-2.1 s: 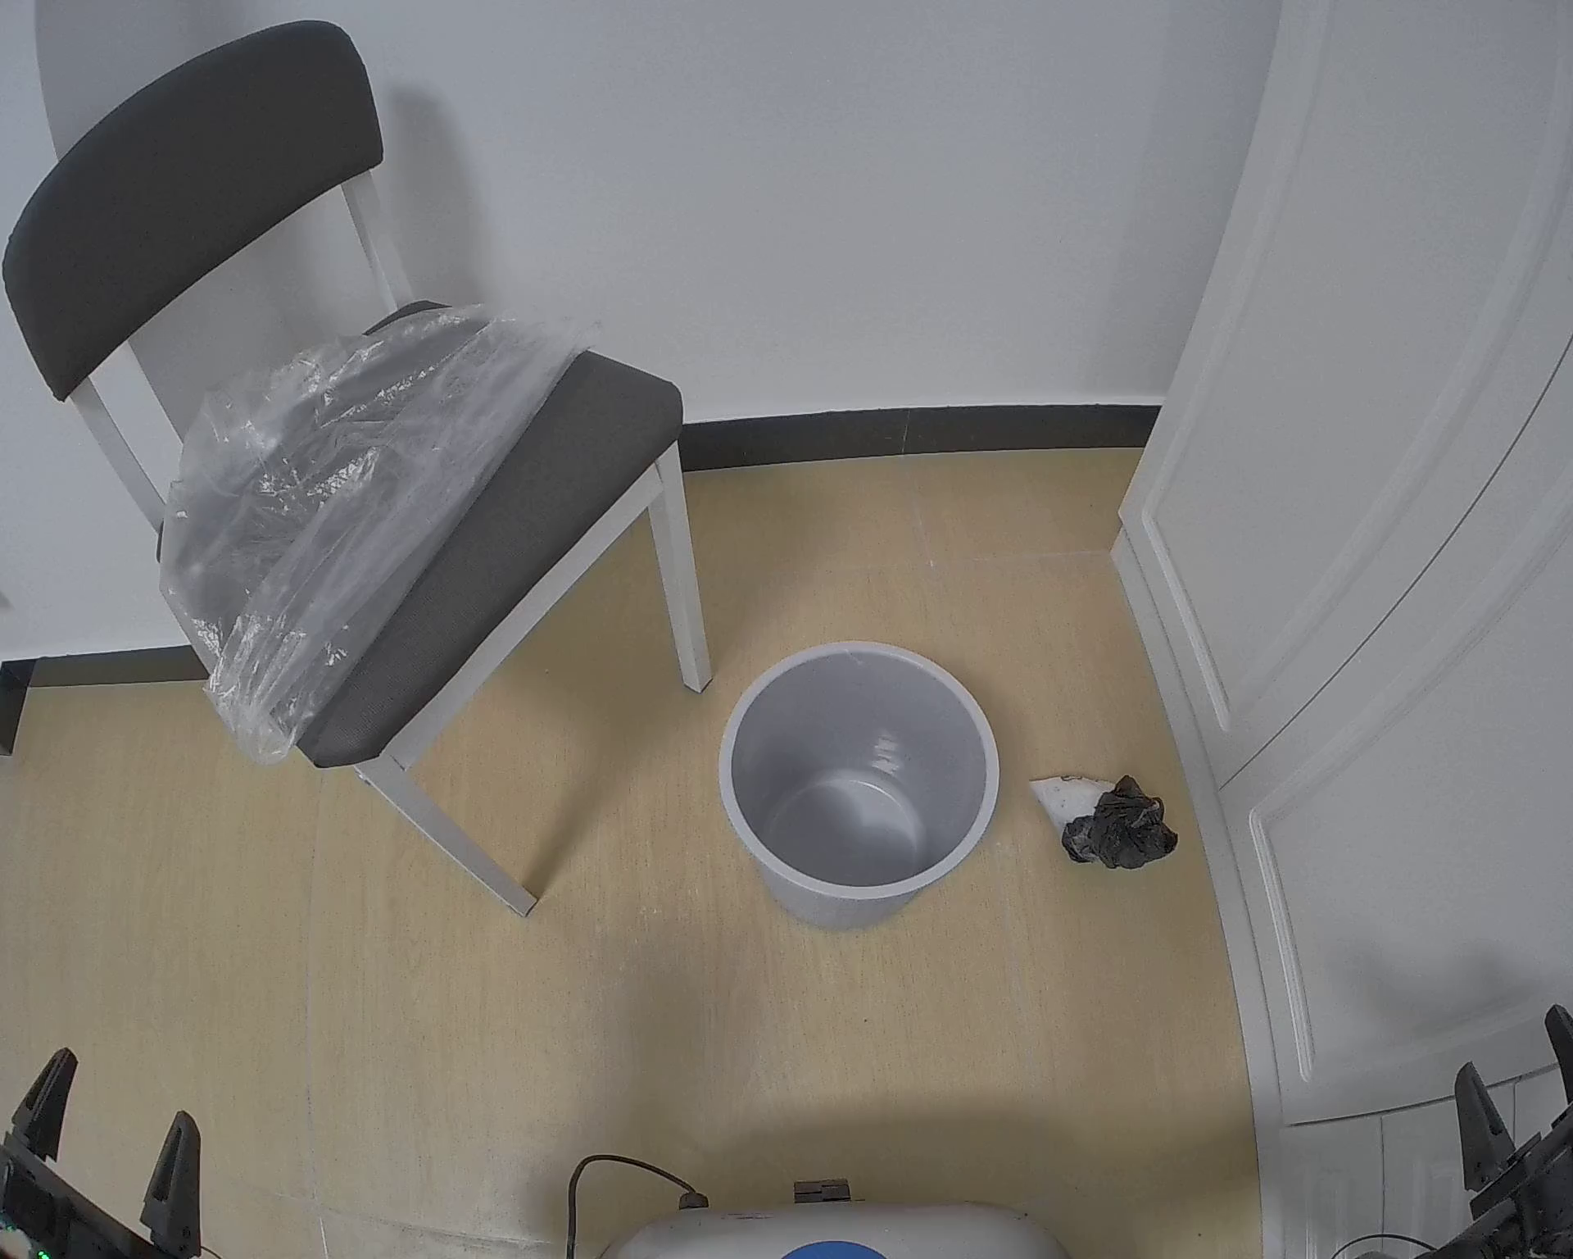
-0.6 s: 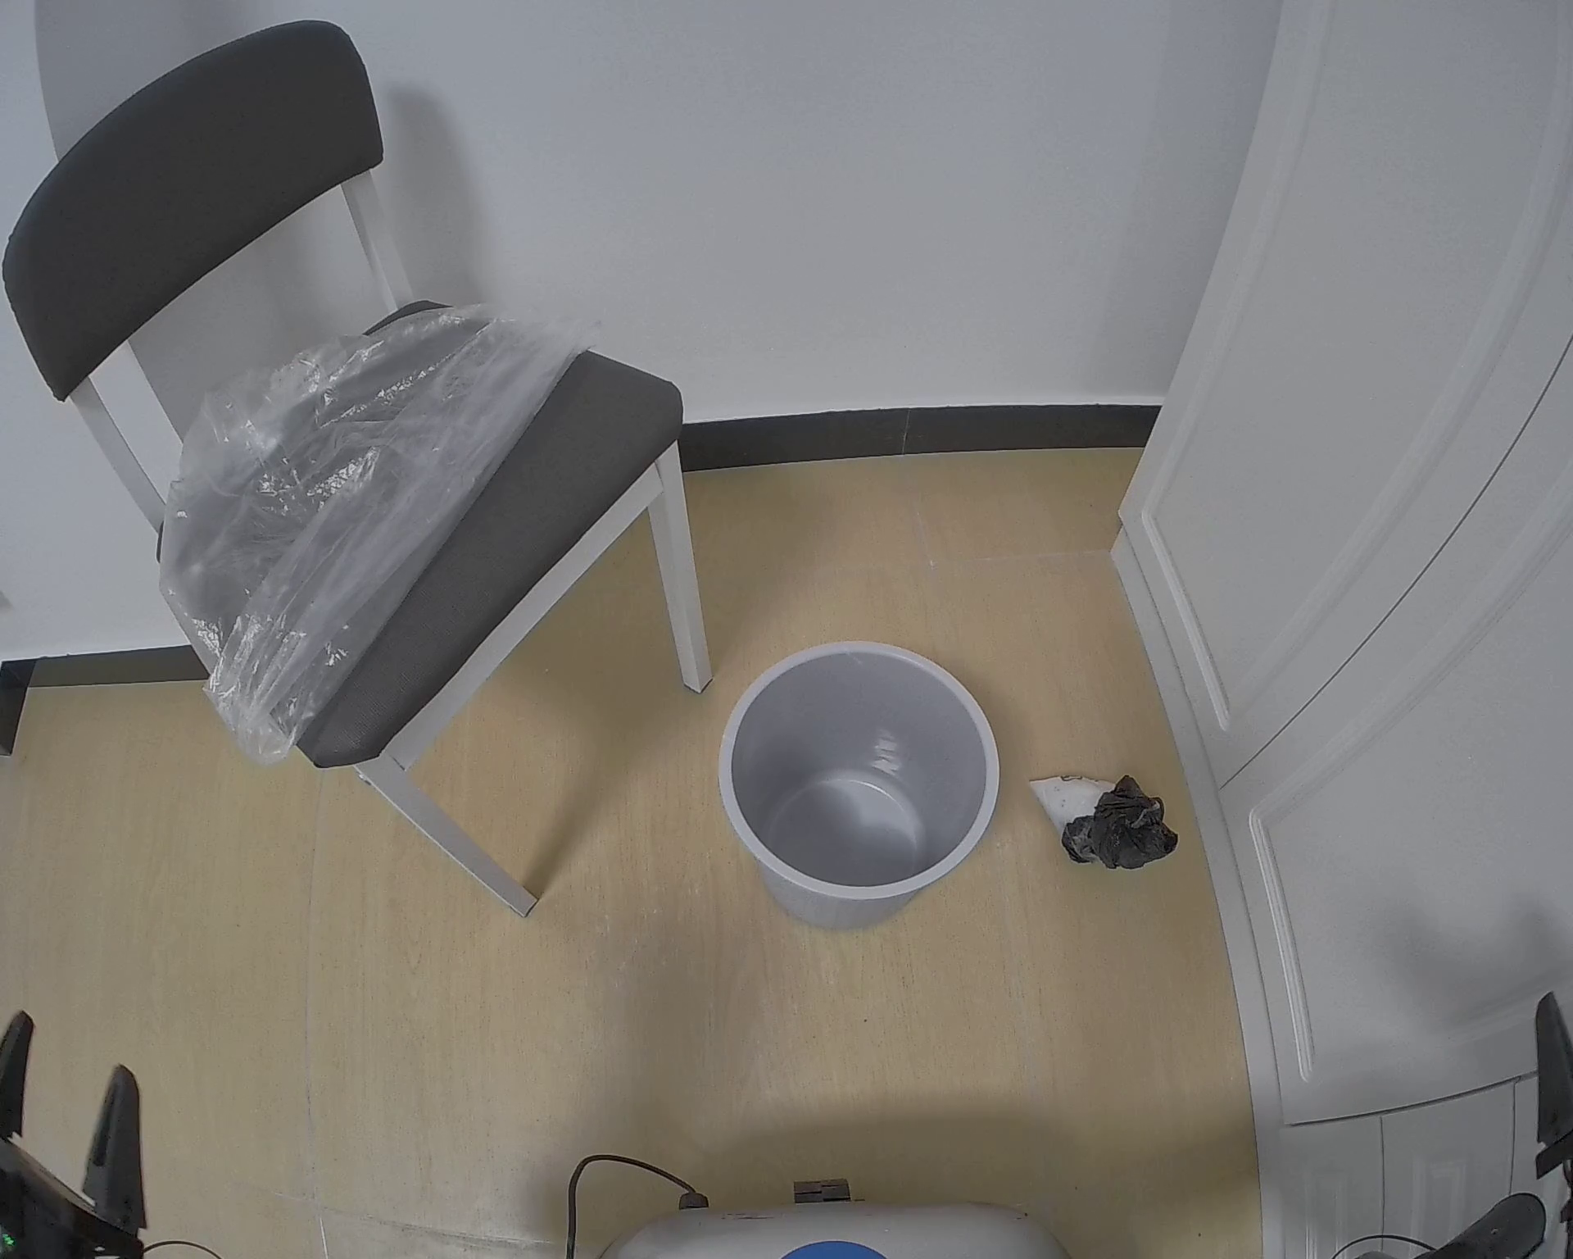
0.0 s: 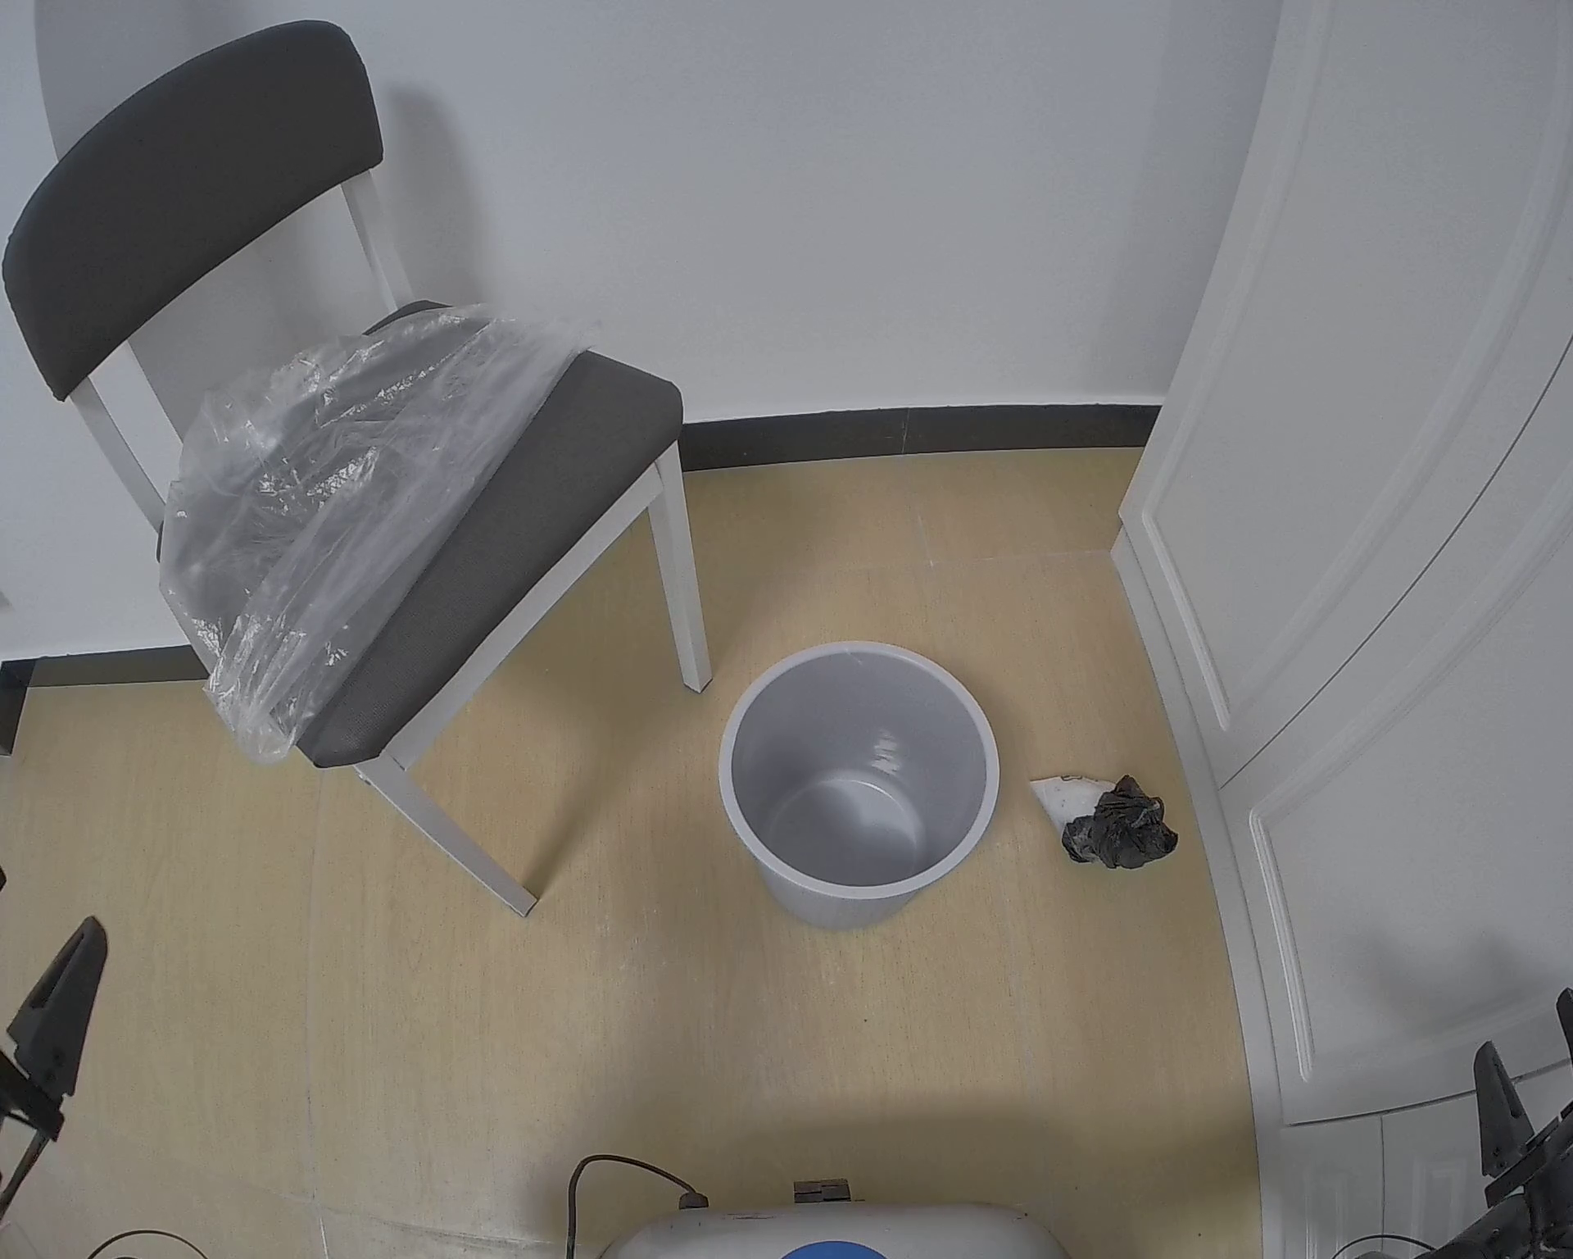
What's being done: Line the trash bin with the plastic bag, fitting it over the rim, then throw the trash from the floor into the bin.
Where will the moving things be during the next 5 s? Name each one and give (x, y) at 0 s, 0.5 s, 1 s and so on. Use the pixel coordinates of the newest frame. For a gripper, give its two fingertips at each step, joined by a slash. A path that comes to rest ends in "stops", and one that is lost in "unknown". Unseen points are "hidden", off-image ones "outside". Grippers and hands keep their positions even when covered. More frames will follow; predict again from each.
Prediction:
robot's left gripper: (1, 870)/(96, 924) (59, 773)/(184, 839) (117, 679)/(240, 731) (152, 648)/(270, 711) (159, 646)/(276, 709) (172, 641)/(288, 699) (140, 661)/(257, 720) (128, 662)/(245, 719) (138, 640)/(256, 689) (150, 650)/(247, 694) (185, 664)/(191, 667)

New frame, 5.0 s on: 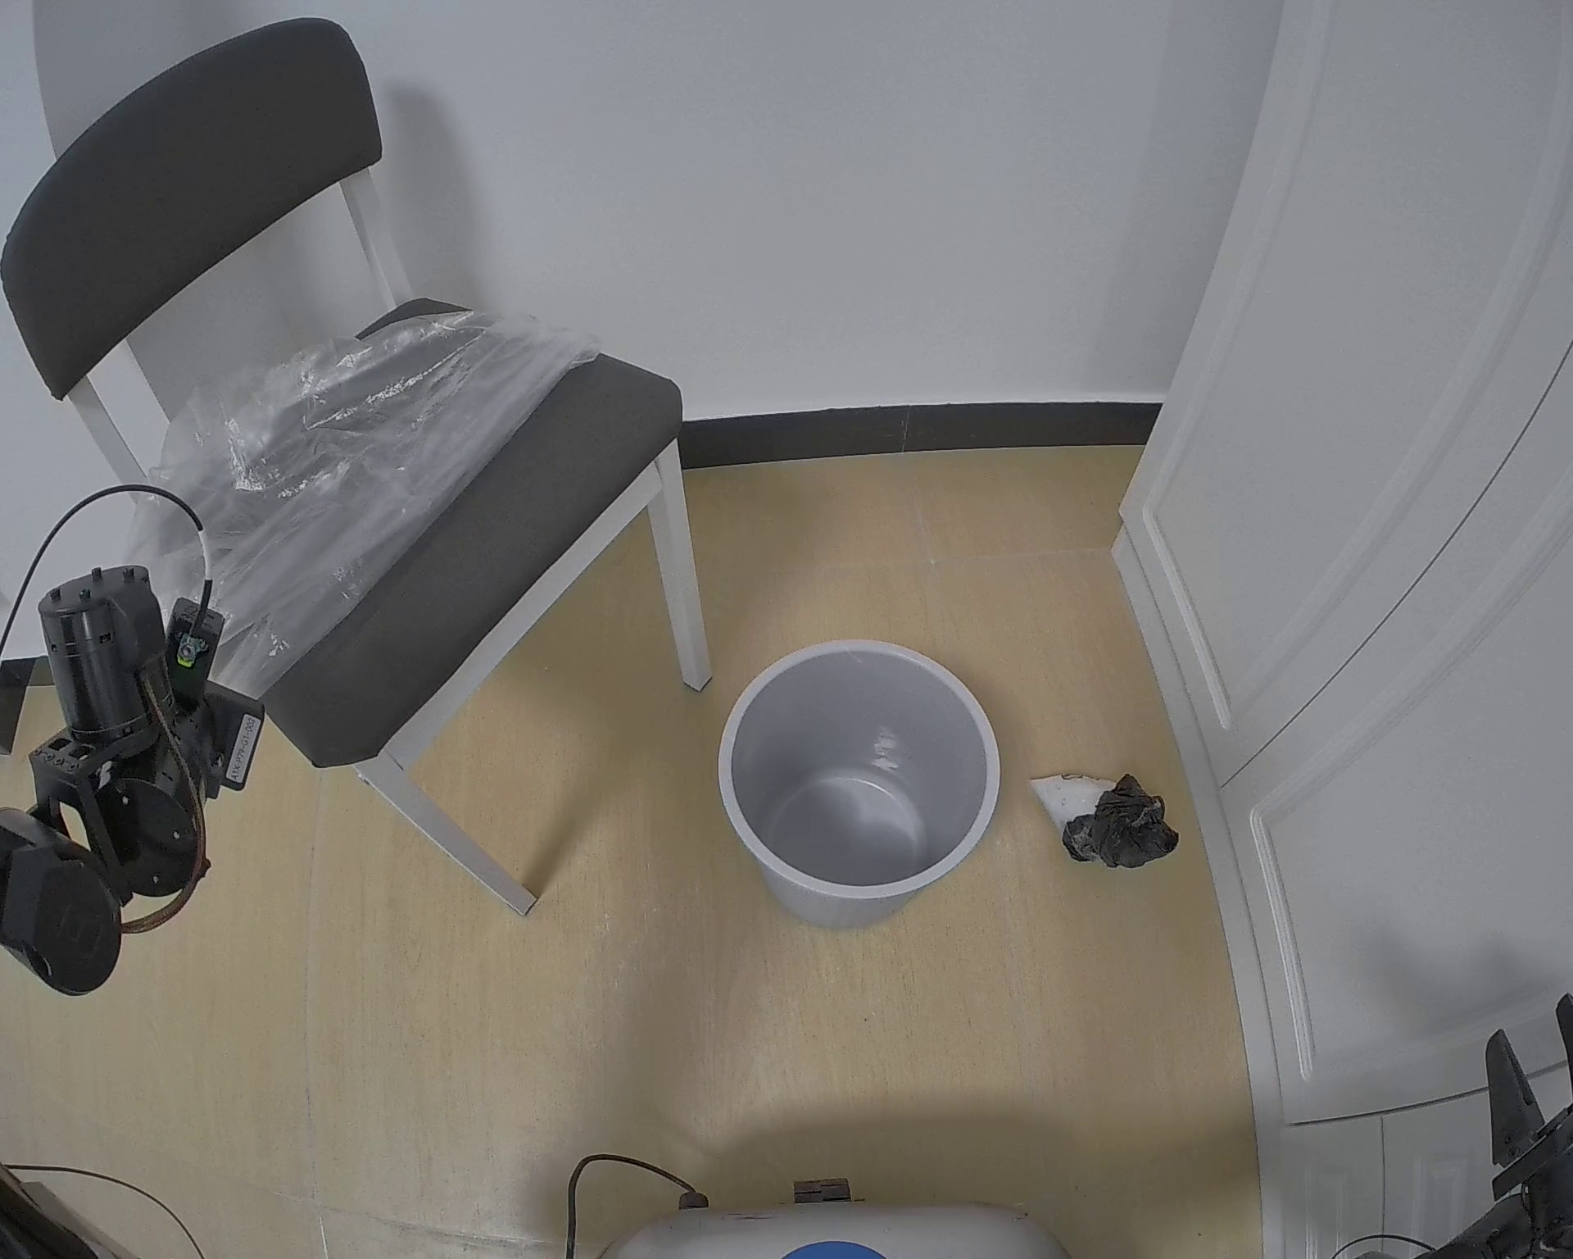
clear plastic bag: (334, 480) (332, 467) (345, 459) (356, 445) (359, 433) (412, 407) (501, 371) (641, 394) (597, 418) (602, 402) (624, 380)
robot's left gripper: (185, 664)/(191, 667) (166, 605)/(174, 607) (148, 488)/(156, 489) (170, 366)/(179, 366) (230, 308)/(240, 308) (282, 199)/(293, 197) (377, 10)/(389, 7) outside outside outside outside
robot's right gripper: (1498, 1036)/(1562, 1003) outside outside outside (1563, 550)/outside (1489, 474)/(1535, 551) (1373, 498)/(1435, 567) (1357, 556)/(1414, 607) (1369, 568)/(1422, 614) (1318, 639)/(1381, 673) (1202, 761)/(1276, 764)

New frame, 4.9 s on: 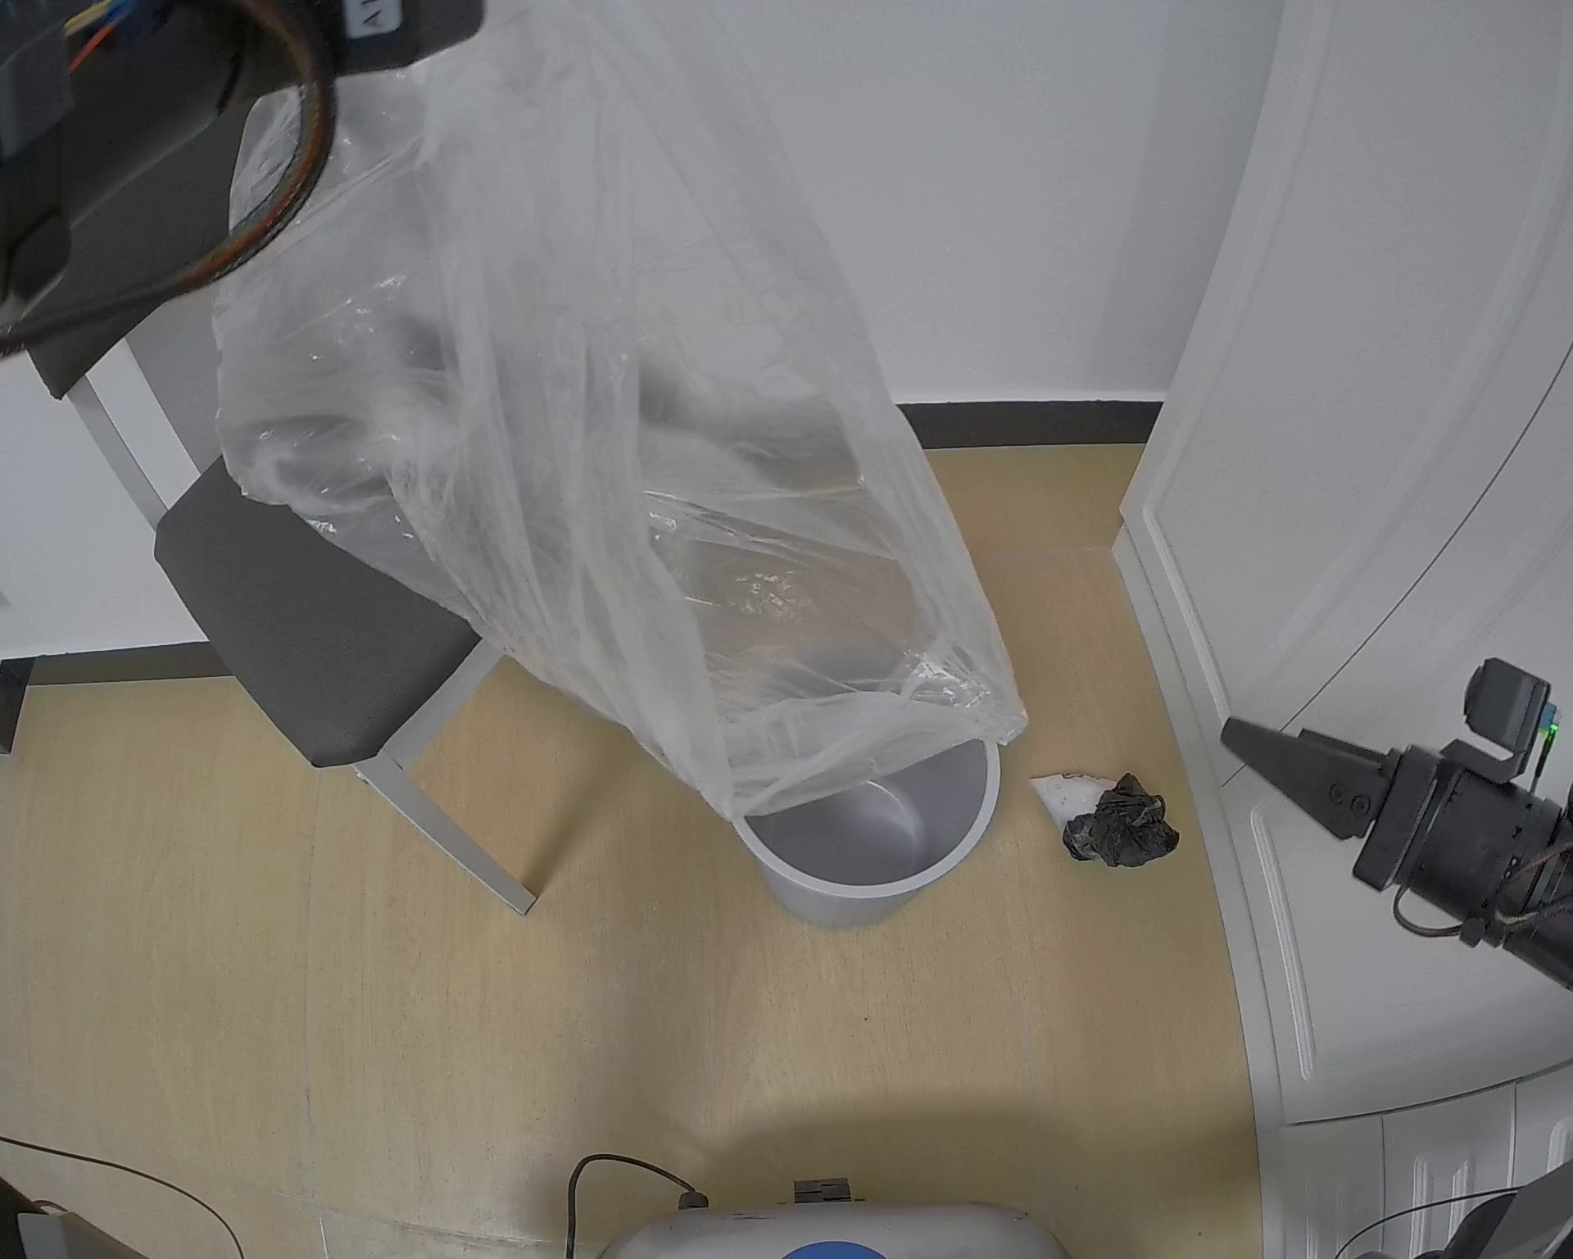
clear plastic bag: (614, 386) (660, 384) (696, 419) (710, 445) (731, 446) (784, 408) (812, 398) (811, 395) (801, 377) (827, 350) (863, 332)
robot's right gripper: (1233, 731)/(1303, 740) (1160, 797)/(1236, 800) (1108, 838)/(1184, 840) (1077, 878)/(1151, 864) (1033, 920)/(1116, 897) (1027, 919)/(1106, 892) (1132, 793)/(1177, 796) (1140, 771)/(1183, 786) (1108, 746)/(1171, 788) (1164, 674)/(1216, 735) (1210, 611)/(1251, 692)

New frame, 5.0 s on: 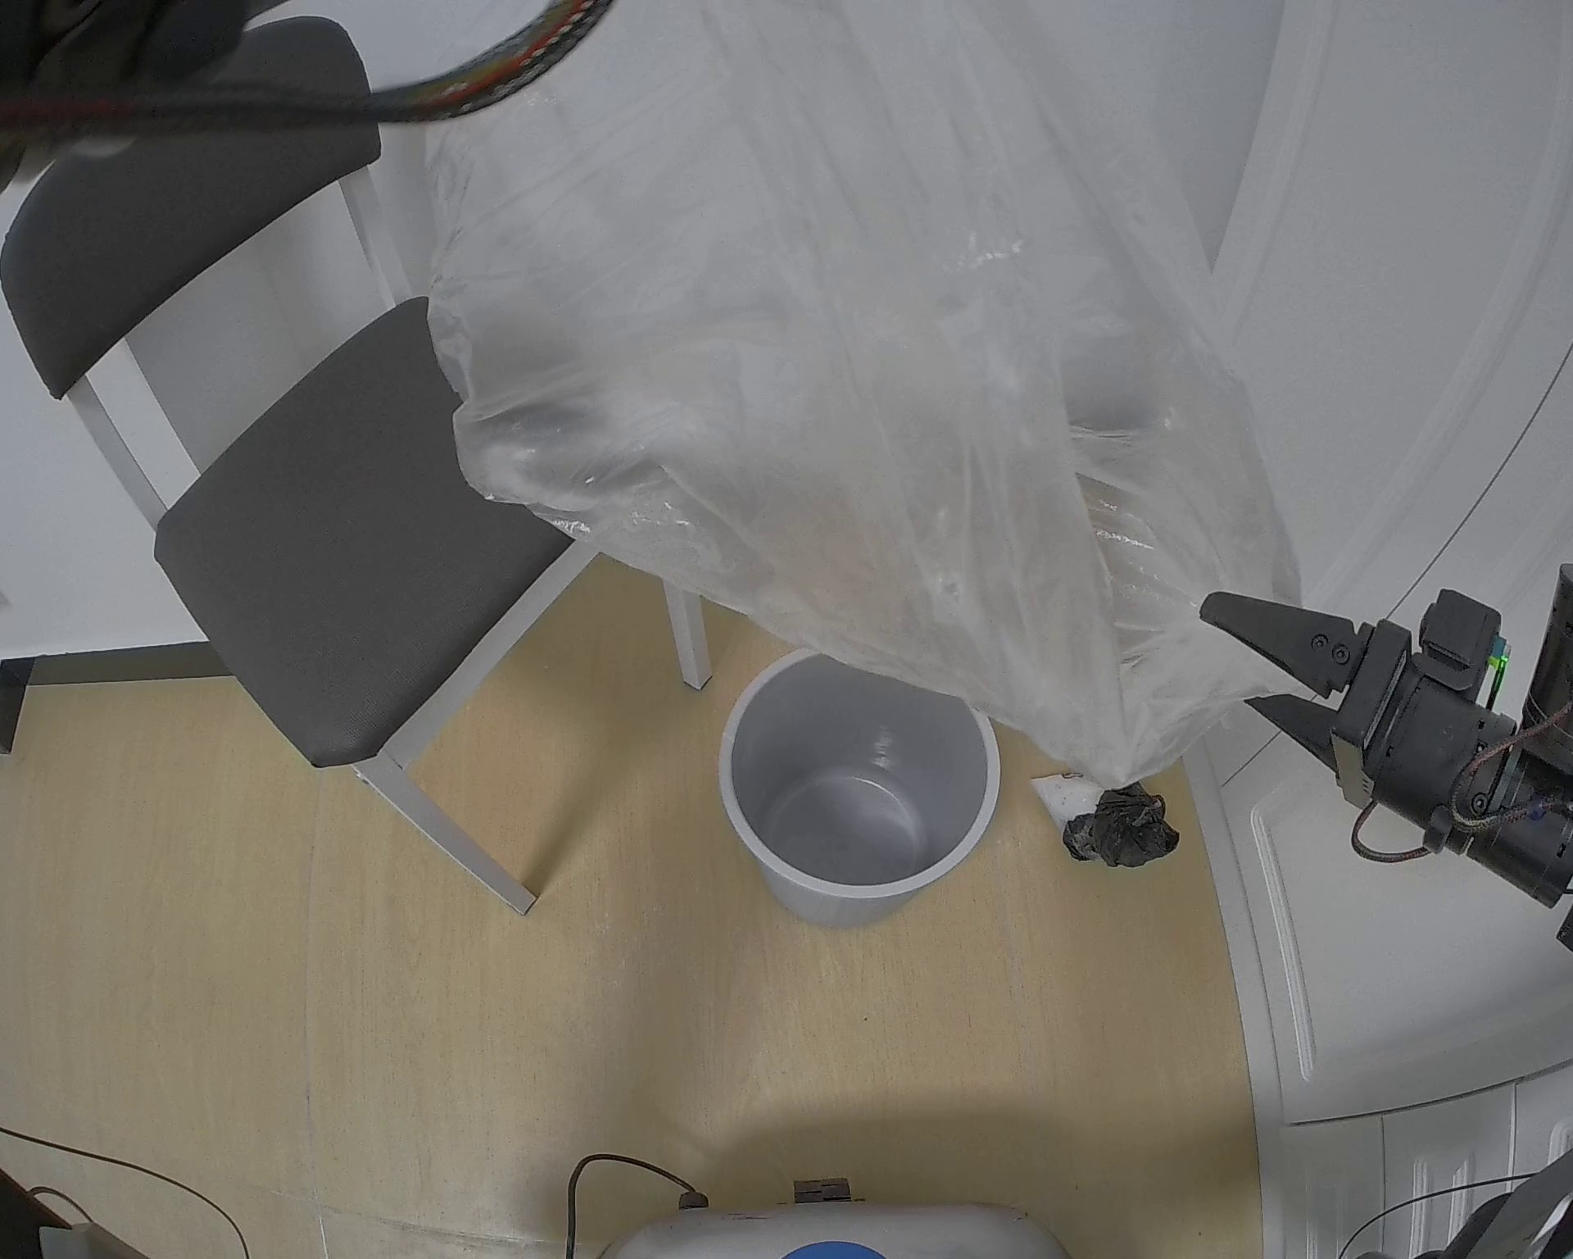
clear plastic bag: (863, 332) (843, 337) (818, 359) (819, 348) (821, 337) (824, 338) (832, 348) (844, 426) (875, 562) (975, 739) (976, 777)
robot's left gripper: outside outside outside outside outside outside outside outside (746, 150)/(763, 153) (770, 542)/(783, 544) (711, 623)/(721, 624)
robot's right gripper: (1210, 611)/(1251, 692) (1227, 645)/(1266, 713) (1163, 701)/(1207, 758) (1156, 678)/(1209, 739) (1152, 599)/(1198, 671) (1155, 598)/(1202, 670) (1201, 600)/(1220, 633) (1219, 616)/(1222, 620) (1237, 661)/(1241, 665) (1268, 628)/(1271, 631) (1238, 625)/(1243, 625)

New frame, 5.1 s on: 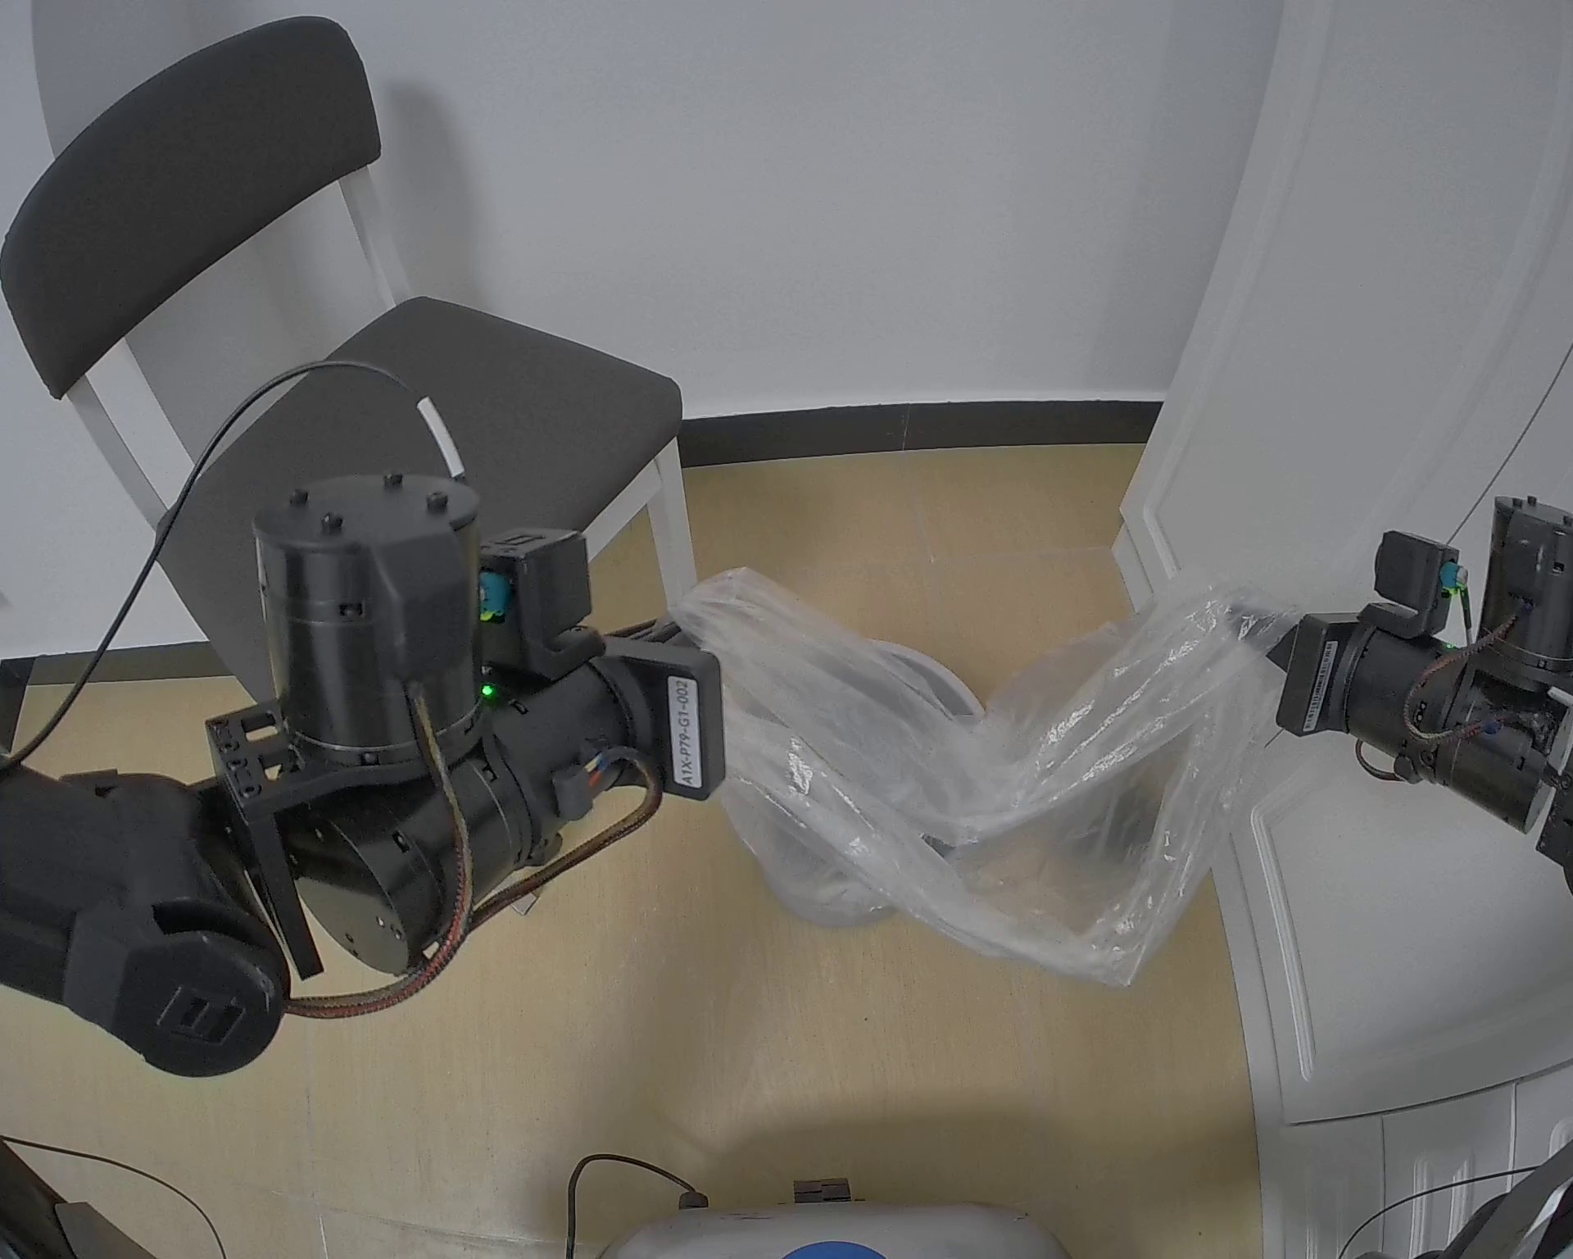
clear plastic bag: (971, 777) (934, 750) (897, 723) (876, 677) (886, 644) (913, 710) (929, 757) (936, 799) (927, 799) (899, 793) (871, 788)
robot's left gripper: (684, 630)/(694, 631) (602, 636)/(610, 637) (577, 625)/(585, 625) (554, 591)/(562, 591) (594, 528)/(602, 528) (693, 573)/(701, 574) (759, 614)/(767, 615) (813, 687)/(820, 688) (799, 683)/(805, 682) (773, 671)/(779, 670) (784, 671)/(790, 669)
robot's right gripper: (1234, 619)/(1239, 619) (1232, 652)/(1238, 651) (1240, 661)/(1245, 660) (1244, 644)/(1250, 643) (1212, 545)/(1217, 545) (1119, 571)/(1124, 571) (1053, 591)/(1059, 590) (994, 664)/(1000, 663) (970, 684)/(977, 683) (964, 685)/(970, 684) (949, 670)/(955, 670)

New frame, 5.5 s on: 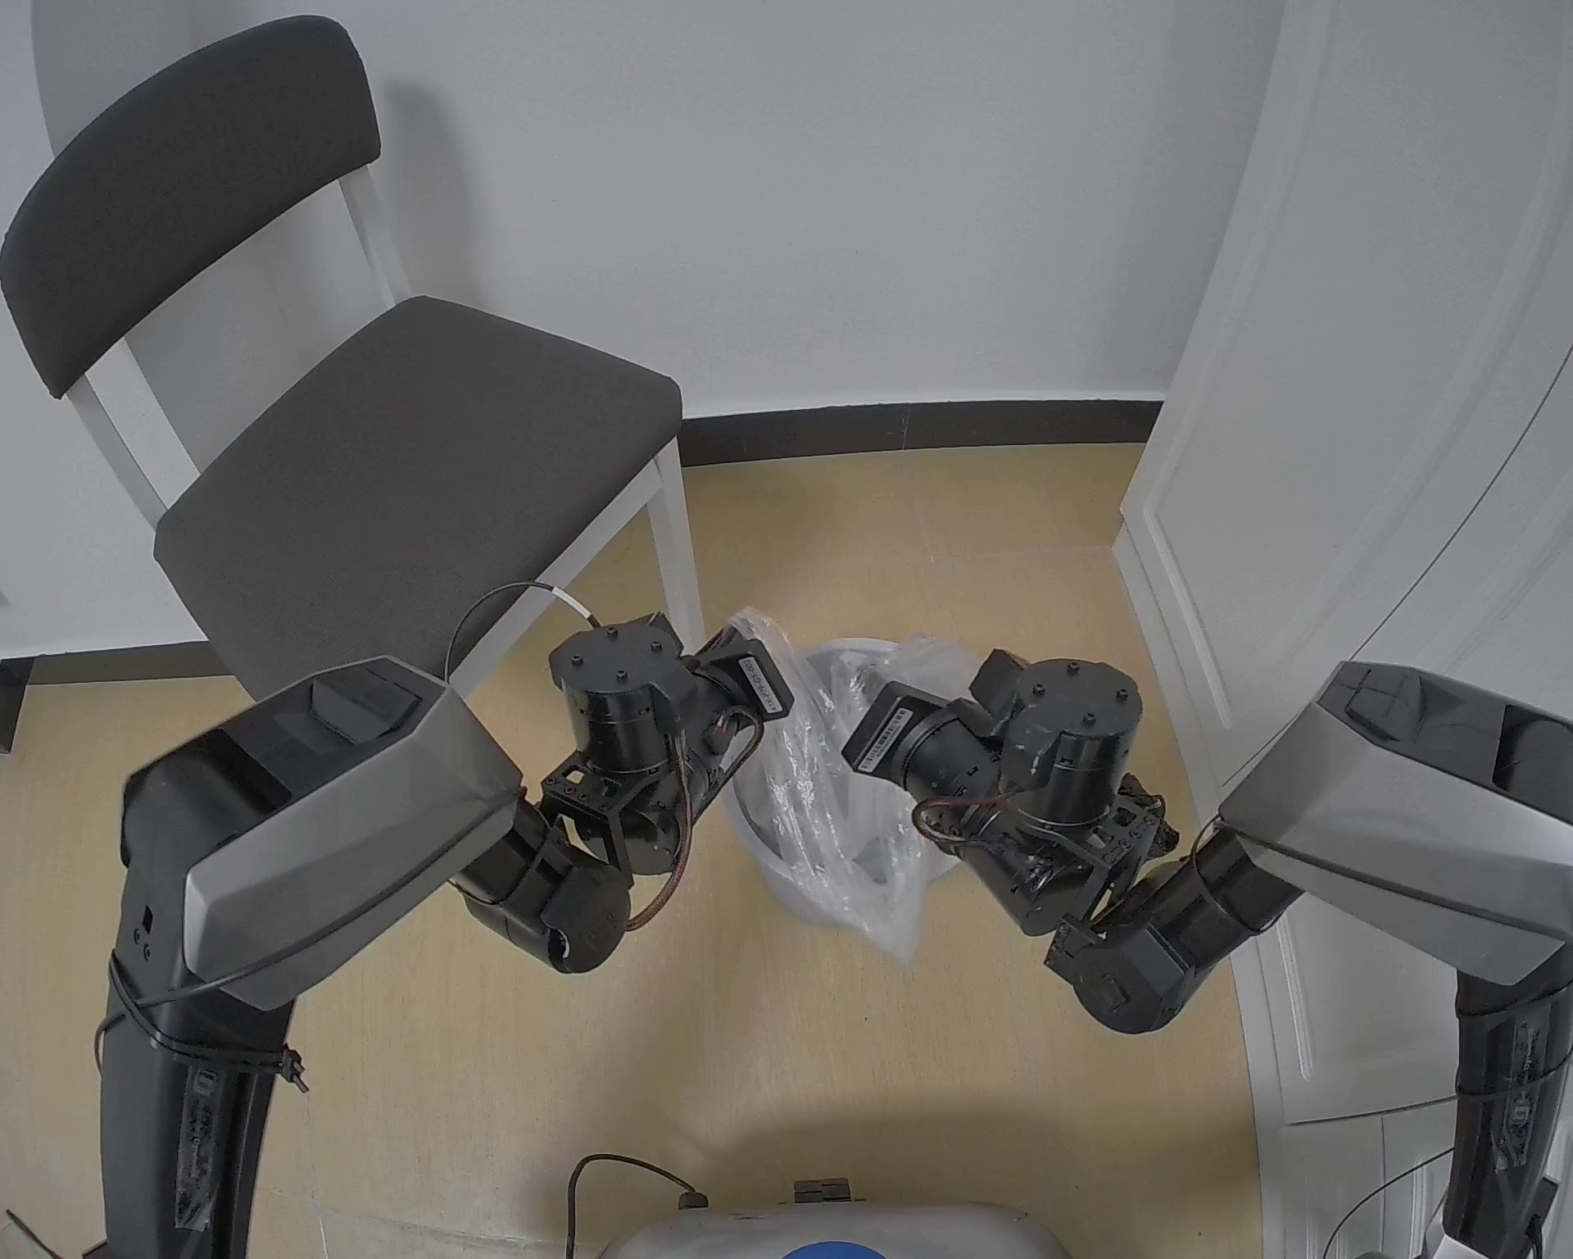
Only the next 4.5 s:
clear plastic bag: (843, 782) (820, 773) (818, 787) (802, 807) (814, 815) (848, 807) (864, 806) (870, 814) stops
robot's left gripper: (737, 630)/(743, 628) (728, 607)/(734, 605) (749, 618)/(755, 616) (752, 613)/(758, 611) (773, 622)/(779, 621) (802, 646)/(808, 644) (807, 653)/(813, 651) (774, 680)/(780, 678) (694, 672)/(700, 671) (664, 695)/(671, 694)
robot's right gripper: (863, 672)/(868, 674) (828, 677)/(833, 680) (853, 700)/(857, 704) (788, 774)/(792, 777) (844, 743)/(848, 746) (896, 724)/(900, 727) (965, 720)/(970, 720) (1010, 741)/(1015, 741) (1040, 764)/(1045, 763) (1073, 792)/(1078, 790)

